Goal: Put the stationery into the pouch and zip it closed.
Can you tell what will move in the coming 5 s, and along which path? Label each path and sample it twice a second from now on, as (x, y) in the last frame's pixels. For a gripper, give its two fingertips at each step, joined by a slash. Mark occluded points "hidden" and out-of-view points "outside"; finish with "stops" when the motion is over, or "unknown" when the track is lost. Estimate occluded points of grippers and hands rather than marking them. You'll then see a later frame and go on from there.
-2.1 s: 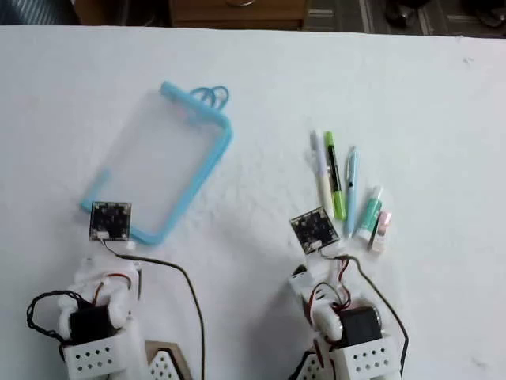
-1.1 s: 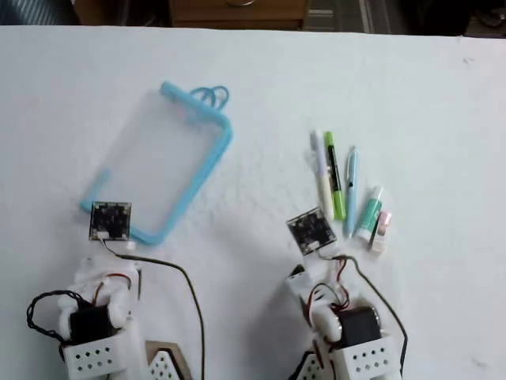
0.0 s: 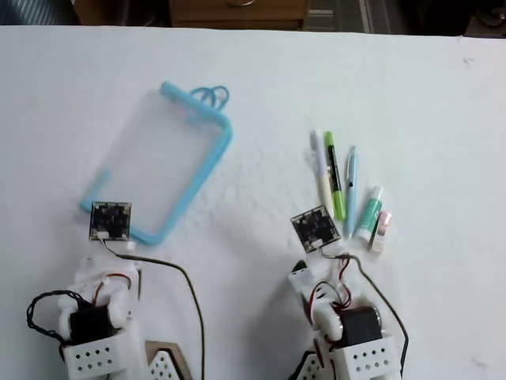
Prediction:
right gripper: (301, 260)/(308, 259) (302, 260)/(308, 258) (302, 260)/(308, 258) (300, 253)/(307, 252) (291, 222)/(300, 220) (293, 249)/(300, 247) (314, 219)/(323, 217) (324, 207)/(331, 207) (327, 197)/(332, 196) (323, 207)/(329, 206) (303, 215)/(309, 213)

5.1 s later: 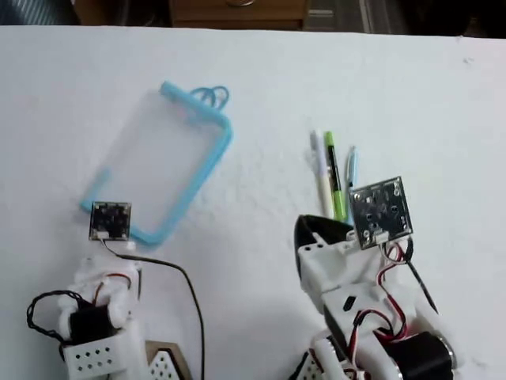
clear pouch with blue zipper: (157, 164) (157, 164) (157, 164) (157, 164) (157, 164) (156, 165) (154, 167) (152, 169) (142, 179) (139, 184) (137, 186)
left gripper: (115, 265)/(108, 265) (115, 265)/(108, 265) (115, 262)/(106, 262) (112, 248)/(96, 245) (110, 233)/(85, 228) (120, 215)/(92, 207) (150, 193)/(123, 182) (180, 171)/(154, 156) (173, 181)/(150, 165) (115, 215)/(88, 208) (82, 231)/(54, 232)
right gripper: (299, 216)/(305, 215) (312, 217)/(319, 215) (321, 217)/(328, 215) (307, 214)/(316, 212) (294, 210)/(304, 208) (287, 207)/(299, 205) (289, 205)/(304, 201) (292, 202)/(309, 198) (283, 179)/(303, 174) (243, 143)/(264, 137) (215, 131)/(233, 126)

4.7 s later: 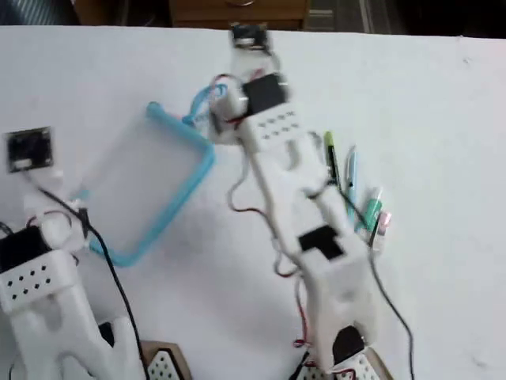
clear pouch with blue zipper: (139, 184) (136, 187) (132, 191) (125, 199) (84, 224) (76, 230) (74, 230) (74, 230) (88, 232) (122, 235) (155, 239)
left gripper: (83, 230)/(54, 230) (81, 231)/(54, 234) (80, 233)/(55, 238) (78, 234)/(55, 241) (76, 235)/(53, 242) (66, 236)/(44, 245) (66, 236)/(44, 245) (66, 236)/(44, 245) (58, 231)/(37, 240) (39, 219)/(20, 230) (20, 207)/(3, 220)
right gripper: (222, 132)/(244, 127) (210, 129)/(227, 125) (198, 127)/(210, 124) (190, 124)/(196, 123) (164, 171)/(171, 168) (167, 189)/(184, 180) (169, 181)/(189, 177) (182, 173)/(193, 170) (179, 158)/(185, 155) (154, 133)/(161, 130) (130, 108)/(136, 105)

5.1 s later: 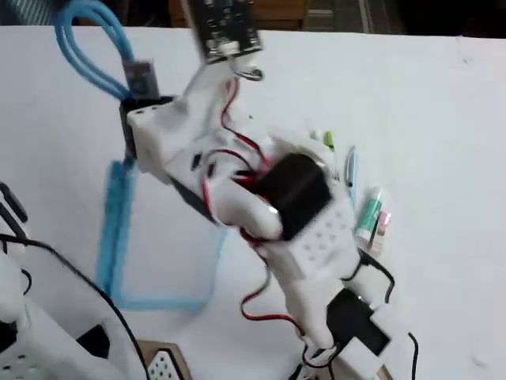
clear pouch with blue zipper: (162, 240) (153, 235) (165, 231) (175, 225) (184, 221) (188, 220) (187, 220) (188, 220) (189, 216) (189, 209) (186, 206)
left gripper: (16, 204)/(0, 218) (19, 184)/(0, 197) (55, 137)/(21, 157) (111, 111)/(63, 133) (138, 116)/(91, 120) (163, 119)/(119, 117) (166, 123)/(125, 118) (165, 133)/(129, 123) (163, 131)/(139, 123) (159, 120)/(150, 117) (157, 115)/(149, 112)
right gripper: (125, 103)/(131, 100) (151, 139)/(158, 137) (179, 151)/(186, 148) (192, 153)/(199, 150) (205, 148)/(212, 145) (210, 151)/(217, 148) (209, 151)/(216, 148) (211, 151)/(218, 148) (210, 151)/(218, 148) (221, 159)/(230, 155) (251, 181)/(262, 175)

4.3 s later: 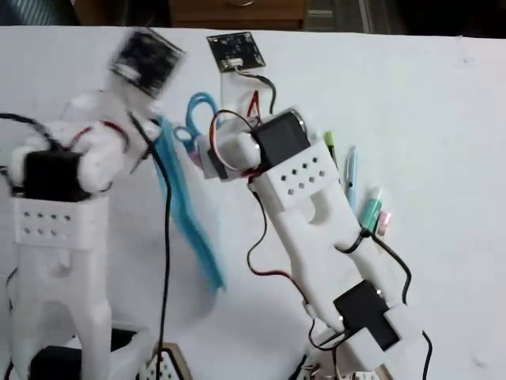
clear pouch with blue zipper: (190, 210) (187, 207) (184, 205) (182, 202) (183, 205) (183, 209) (173, 210) (177, 212) (182, 211) (198, 212) (193, 219)
left gripper: (160, 123)/(151, 120) (158, 117)/(149, 114) (156, 111)/(148, 108) (154, 105)/(146, 103) (158, 114)/(150, 112) (162, 123)/(154, 120) (162, 124)/(154, 121) (163, 125)/(155, 122) (163, 126)/(155, 123) (161, 138)/(153, 131) (62, 162)/(28, 158)
right gripper: (209, 150)/(217, 147) (239, 172)/(249, 167) (269, 194)/(282, 187) (299, 216)/(315, 207) (259, 218)/(277, 208) (218, 220)/(240, 210) (170, 225)/(215, 200) (153, 238)/(210, 202) (154, 196)/(199, 169) (189, 183)/(207, 176) (198, 199)/(207, 190)

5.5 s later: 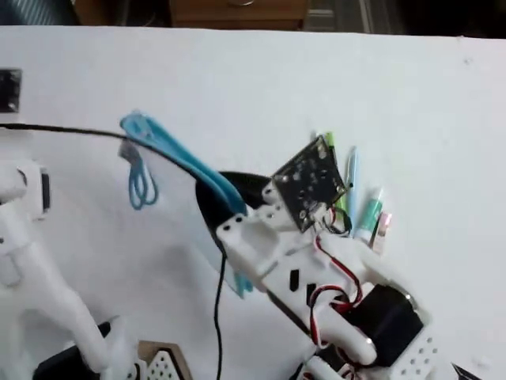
clear pouch with blue zipper: (186, 211) (173, 221) (166, 234) (184, 253) (187, 250) (187, 250) (187, 250) (187, 250) (194, 234) (206, 220) (218, 216)
left gripper: (46, 186)/(16, 186) (32, 197)/(7, 201) (28, 197)/(4, 203) (59, 159)/(26, 164) (83, 152)/(46, 156) (70, 158)/(33, 162) (62, 173)/(24, 176) (52, 181)/(14, 184) (44, 177)/(8, 182) (54, 164)/(17, 173) (74, 142)/(25, 161)
right gripper: (197, 180)/(206, 172) (184, 166)/(193, 160) (182, 167)/(191, 162) (217, 217)/(234, 204) (223, 208)/(261, 184) (209, 173)/(247, 160) (198, 148)/(236, 146) (218, 151)/(243, 150) (220, 110)/(234, 109) (218, 97)/(226, 95) (213, 124)/(223, 122)

